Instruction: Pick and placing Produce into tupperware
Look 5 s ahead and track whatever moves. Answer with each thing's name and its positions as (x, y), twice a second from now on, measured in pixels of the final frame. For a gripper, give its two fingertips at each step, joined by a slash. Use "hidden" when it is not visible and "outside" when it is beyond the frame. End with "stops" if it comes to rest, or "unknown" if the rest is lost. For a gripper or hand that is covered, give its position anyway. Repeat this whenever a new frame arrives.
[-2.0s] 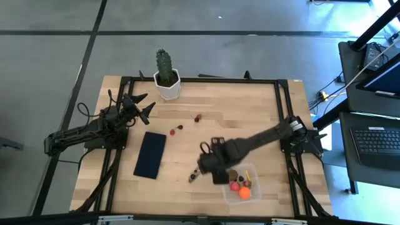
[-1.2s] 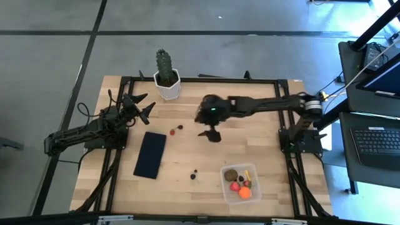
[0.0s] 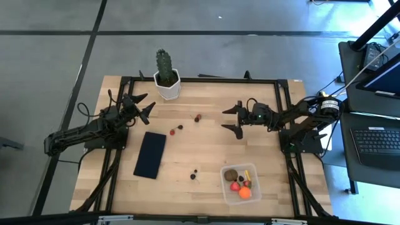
robot's left gripper: (148, 94)/(155, 102) (148, 94)/(155, 102) (149, 94)/(156, 104) (149, 94)/(157, 105) (156, 104)/(157, 119) (167, 112)/(167, 128) (189, 134)/(186, 149) (196, 148)/(192, 163) (197, 154)/(193, 167) (197, 156)/(193, 169) (197, 163)/(192, 176)

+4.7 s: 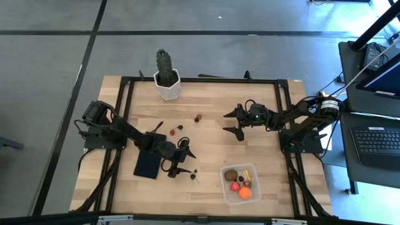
dark cherry: (193, 177) (193, 177) (193, 177) (193, 177) (193, 177) (193, 177) (193, 177) (193, 178) (195, 174) (209, 159) hidden
robot's left gripper: (197, 159)/(192, 172) (200, 167)/(195, 180) (199, 174)/(194, 187) (199, 173)/(194, 186) (199, 174)/(195, 187) (199, 175)/(195, 185) (198, 176)/(195, 183) (198, 177)/(196, 181) (200, 173)/(199, 177) (215, 158)/(214, 163) (228, 159)/(227, 164)

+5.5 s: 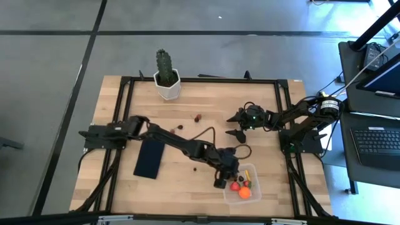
red strawberry: (235, 186) (235, 186) (234, 189) (233, 194) stops
robot's left gripper: (239, 172)/(238, 177) (238, 173)/(237, 179) (239, 172)/(236, 181) (225, 155)/(222, 167) (205, 156)/(202, 167) (201, 161)/(198, 172) (201, 163)/(199, 173) (201, 163)/(199, 174) (201, 164)/(199, 175) (199, 165)/(197, 175) (197, 166)/(196, 175)

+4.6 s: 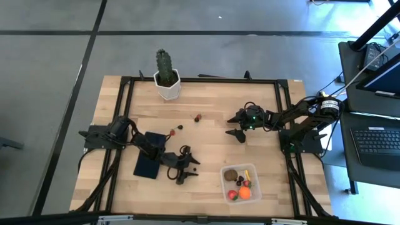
small blueberry: (195, 169) (195, 169) (195, 169) (195, 169) (200, 167) (211, 166) (228, 172) (238, 179) hidden (231, 186) (231, 186)
robot's left gripper: (199, 165)/(197, 175) (197, 166)/(196, 175) (197, 167)/(196, 174) (197, 168)/(196, 171) (198, 169)/(198, 171) (215, 166)/(215, 167) (230, 172)/(230, 173) (238, 180)/(237, 181) (240, 179)/(239, 184) (237, 170)/(235, 176) (210, 133)/(210, 138)

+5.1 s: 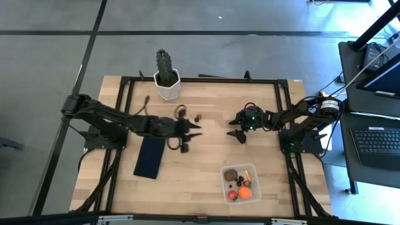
red cherry: hidden hidden (173, 133) (173, 133) (173, 133) (172, 133) (172, 133) (174, 133) (186, 137) (207, 153) (225, 172)
robot's left gripper: (202, 128)/(202, 133) (179, 123)/(181, 127) (175, 123)/(179, 131) (173, 125)/(178, 132) (170, 127)/(176, 133) (171, 126)/(177, 133) (172, 128)/(176, 133) (173, 129)/(175, 132) (188, 135)/(189, 139) (210, 149)/(210, 154) (231, 173)/(230, 178)

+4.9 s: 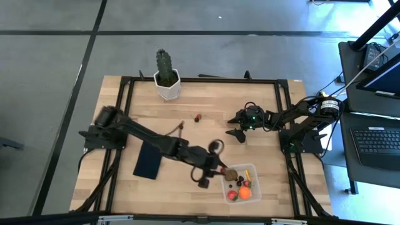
red cherry: (224, 171) (228, 175) (231, 180) (234, 184) stops
robot's left gripper: (227, 168)/(226, 173) (236, 181)/(234, 186) (236, 179)/(233, 187) (229, 146)/(228, 155) (200, 119)/(201, 127) (182, 122)/(183, 128) (181, 121)/(183, 130) (179, 115)/(183, 126) (182, 117)/(186, 126) stops

